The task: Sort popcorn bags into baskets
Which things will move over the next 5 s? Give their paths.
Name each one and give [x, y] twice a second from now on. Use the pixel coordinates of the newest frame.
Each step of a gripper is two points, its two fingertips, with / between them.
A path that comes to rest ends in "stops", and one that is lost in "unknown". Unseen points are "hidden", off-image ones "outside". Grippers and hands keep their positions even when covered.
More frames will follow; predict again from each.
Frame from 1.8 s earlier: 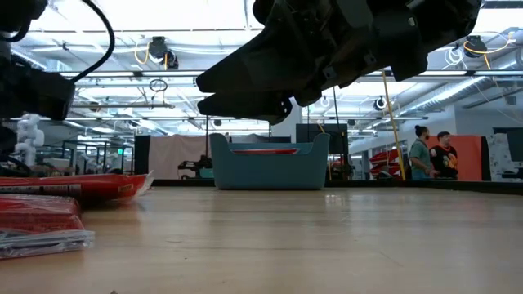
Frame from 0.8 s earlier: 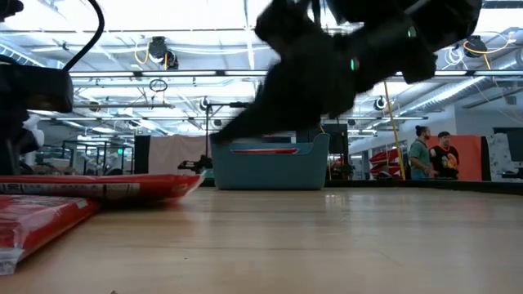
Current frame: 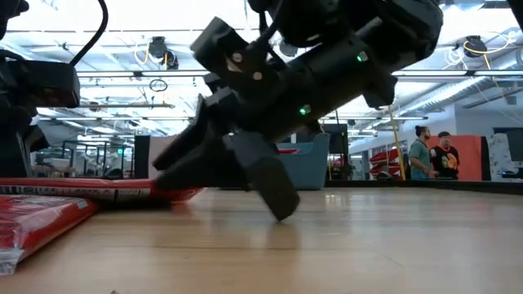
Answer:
red popcorn bag: [95, 190] [95, 190] [95, 187] [108, 176] [132, 133] [170, 100] [202, 20] hidden hidden [177, 157] [181, 180]
robot's left gripper: [24, 192]/[24, 192] [24, 191]/[24, 191] [32, 183]/[29, 180] [74, 167]/[68, 151] [158, 110]/[154, 87] [185, 104]/[172, 75] [208, 74]/[185, 35] [236, 21]/outside outside [248, 18]/[246, 16] [222, 100]/[221, 99]
robot's right gripper: [183, 213]/[181, 194] [198, 204]/[191, 177] [189, 189]/[188, 187] [204, 153]/[204, 153] [194, 66]/[194, 66] [192, 13]/[192, 13] outside outside outside outside [269, 63]/[264, 74]

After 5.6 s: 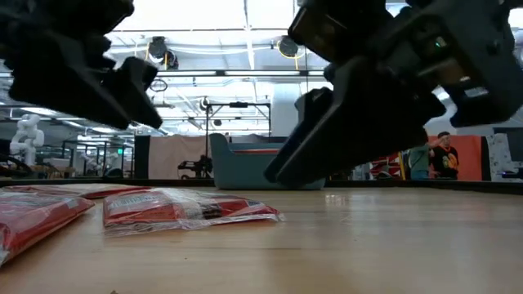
red popcorn bag: [186, 209] [178, 208] [177, 202] [177, 180] [177, 158] [195, 128] [218, 96] [240, 64] [243, 55] [247, 46] [250, 38]
robot's left gripper: [160, 125]/[128, 124] [151, 179]/[134, 187] [155, 195]/[141, 203] [168, 115]/[152, 119] [152, 125]/[126, 142] [166, 147]/[164, 154] [188, 102]/[188, 102] [226, 59]/[226, 58] [234, 44]/[234, 42] [217, 49]/[216, 48] [239, 22]/[238, 21]
robot's right gripper: [287, 179]/[274, 176] [259, 214]/[258, 209] [246, 201]/[246, 198] [233, 146]/[233, 146] [224, 131]/[224, 131] [221, 127]/[221, 127] [266, 80]/[265, 85] [290, 62]/[289, 73] [268, 47]/[271, 59] [271, 63]/[276, 73] [262, 34]/[263, 46]

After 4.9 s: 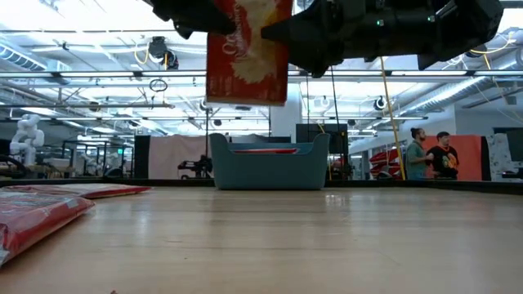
red popcorn bag: [249, 38] [255, 38] [261, 38] [263, 21] [265, 5] hidden hidden hidden hidden [248, 2] [231, 65]
robot's left gripper: [234, 30]/[234, 29] [248, 24]/[248, 20] [225, 2]/outside [207, 13]/outside [218, 5]/outside outside outside outside outside outside [192, 67]/[192, 66]
robot's right gripper: [262, 36]/[263, 50] [262, 32]/[262, 33] [266, 38]/[266, 39] [281, 1]/[281, 2] outside outside outside outside outside outside/[279, 7] [327, 37]/[328, 52]

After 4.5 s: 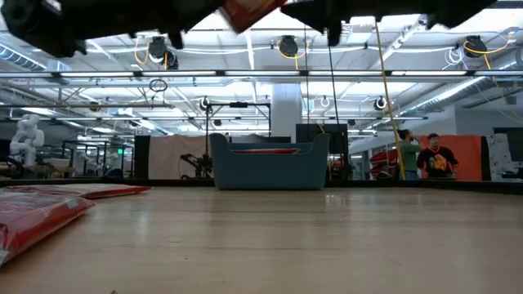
red popcorn bag: [248, 2] [231, 65] [235, 99] [233, 111] [234, 116] [250, 112] [262, 95] [267, 79] [267, 97] [267, 115] [266, 124]
robot's left gripper: outside [192, 67]/[192, 66] [190, 96]/[190, 95] [187, 113]/[187, 112] [188, 113]/[187, 112] [200, 93]/[200, 86] [194, 100]/[201, 90] [190, 103]/[194, 92] stops
robot's right gripper: outside/[279, 7] [327, 37]/[328, 52] [282, 42]/[279, 50] [266, 91]/[261, 95] [259, 106]/[256, 107] [266, 107]/[265, 107] [288, 74]/[288, 75] [287, 66]/[287, 67] [281, 64]/[281, 65] [282, 109]/[282, 109] [282, 118]/[282, 118]

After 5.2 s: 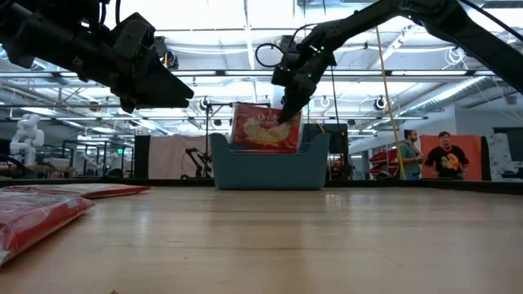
red popcorn bag: [266, 128] [264, 148] stops
robot's left gripper: [190, 104]/[194, 95] [190, 104]/[194, 95] [189, 102]/[192, 93] [189, 102]/[192, 92] [189, 102]/[192, 92] [189, 102]/[192, 92] [189, 102]/[192, 92] [185, 111]/[189, 103] [163, 140]/[169, 136] [118, 168]/[129, 166] [52, 181]/[70, 182]
robot's right gripper: [280, 122]/[280, 122] [273, 123]/[272, 124] [264, 147]/[263, 150] [268, 146]/[268, 145] [269, 130]/[269, 130] [267, 137]/[267, 137] [272, 143]/[272, 143] [263, 124]/[263, 124] [288, 87]/[288, 87] [313, 103]/[313, 103] [312, 93]/[312, 93]

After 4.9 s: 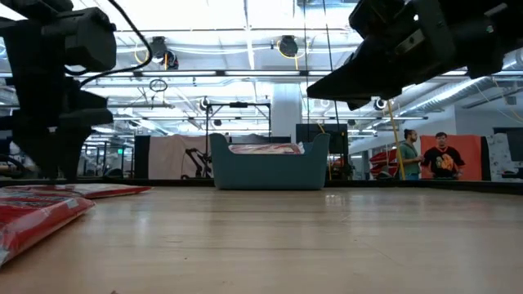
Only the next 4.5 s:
red popcorn bag: [78, 191] [79, 191] [110, 193] [110, 193] [110, 193] [114, 193] [141, 188] [190, 170] [204, 169] [198, 194]
robot's left gripper: [57, 178]/[74, 179] [50, 189]/[69, 189] [86, 185]/[100, 180] [55, 175]/[64, 173] [40, 193]/[45, 190] [55, 201]/[53, 202] [103, 184]/[103, 184] [165, 136]/[165, 136] [186, 102]/[186, 102] [168, 133]/[169, 132]
robot's right gripper: [309, 93]/[309, 93] [313, 93]/[313, 93] [314, 95]/[314, 95] [315, 99]/[315, 99] [316, 99]/[316, 99] [318, 103]/[318, 103] [314, 105]/[314, 105] [309, 98]/[309, 108] [287, 127]/[291, 139] [268, 174]/[276, 181]

